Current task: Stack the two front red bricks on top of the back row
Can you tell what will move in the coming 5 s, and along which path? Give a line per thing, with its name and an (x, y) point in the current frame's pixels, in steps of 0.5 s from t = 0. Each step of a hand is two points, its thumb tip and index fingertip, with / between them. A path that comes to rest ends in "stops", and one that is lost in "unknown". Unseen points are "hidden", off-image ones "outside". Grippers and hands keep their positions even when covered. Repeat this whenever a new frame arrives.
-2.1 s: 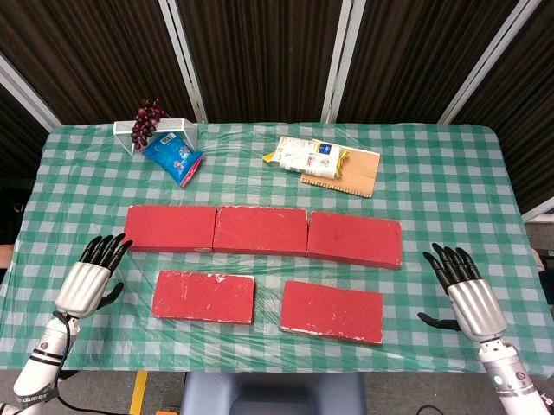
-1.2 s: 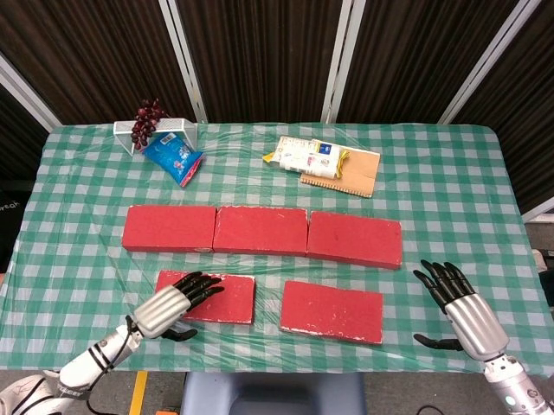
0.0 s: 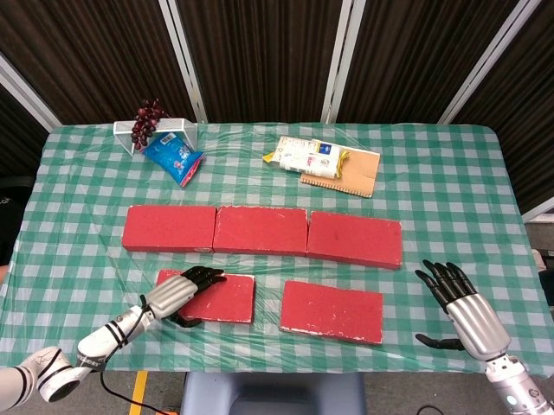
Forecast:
red brick with chipped paint: (203, 297) (202, 295) (205, 253) (203, 223) (216, 223) (219, 225) (217, 224) stops
left robot hand: (202, 321)/(227, 278) (199, 319)/(224, 274) (201, 280)/(220, 231) (202, 247)/(219, 200) (216, 245)/(237, 200) (218, 246)/(240, 201) (217, 246)/(239, 201) (216, 246)/(237, 201) stops
right robot hand: (415, 335)/(415, 271) (415, 334)/(415, 270) (415, 330)/(415, 266) (415, 324)/(416, 261) (418, 317)/(422, 255) stops

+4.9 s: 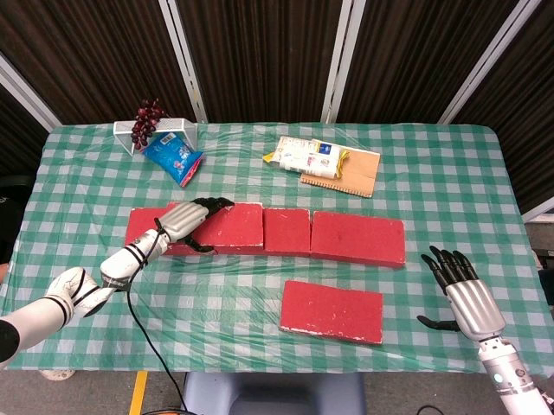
red brick with chipped paint: (332, 312) (332, 312) (332, 312) (332, 312) (330, 310) (331, 302) (333, 257) (336, 219) (327, 218) (318, 223) (315, 226)
left robot hand: (214, 248)/(235, 204) (214, 249)/(235, 203) (188, 262)/(210, 217) (149, 295)/(165, 249) (140, 301)/(156, 255) (142, 300)/(156, 255) (141, 299)/(156, 255) stops
right robot hand: (417, 317)/(422, 255) (417, 317)/(421, 254) (395, 328)/(395, 264) (349, 342)/(342, 280) (330, 339)/(324, 281) (329, 330)/(324, 273) (333, 287)/(329, 228) (334, 249)/(329, 191) (325, 244)/(318, 191) (318, 248)/(309, 197) (315, 250)/(306, 199)

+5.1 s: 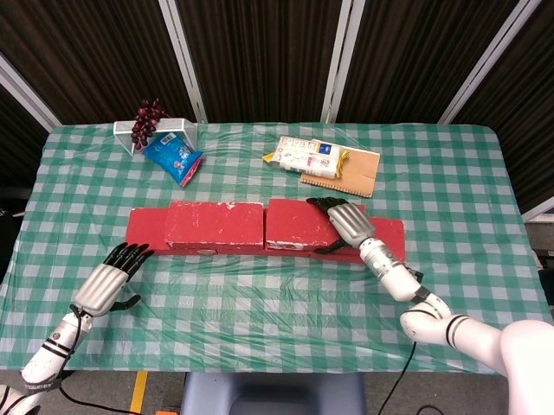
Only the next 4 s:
right robot hand: (314, 251)/(306, 200) (313, 252)/(306, 198) (315, 254)/(307, 201) (316, 253)/(306, 201) (312, 251)/(308, 196) (354, 247)/(356, 191) (364, 249)/(369, 217) (356, 252)/(361, 222) (371, 265)/(376, 208)

